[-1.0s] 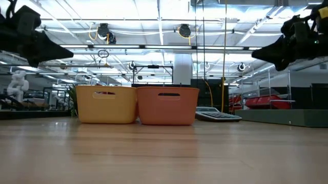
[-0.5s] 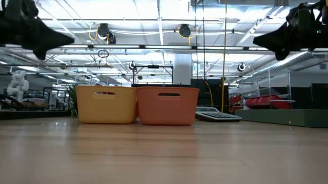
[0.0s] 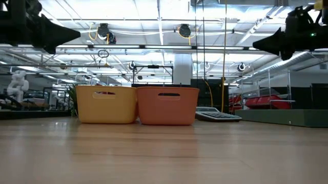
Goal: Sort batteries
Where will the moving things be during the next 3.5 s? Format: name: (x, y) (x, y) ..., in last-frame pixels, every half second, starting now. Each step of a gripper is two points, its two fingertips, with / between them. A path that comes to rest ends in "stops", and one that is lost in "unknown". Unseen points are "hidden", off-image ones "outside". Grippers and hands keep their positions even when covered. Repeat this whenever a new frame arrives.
robot's right gripper: (253, 44)/(254, 45) (253, 47)/(254, 48) (254, 39)/(254, 41) (263, 30)/(260, 32) (271, 31)/(267, 34) (275, 31)/(271, 34) stops

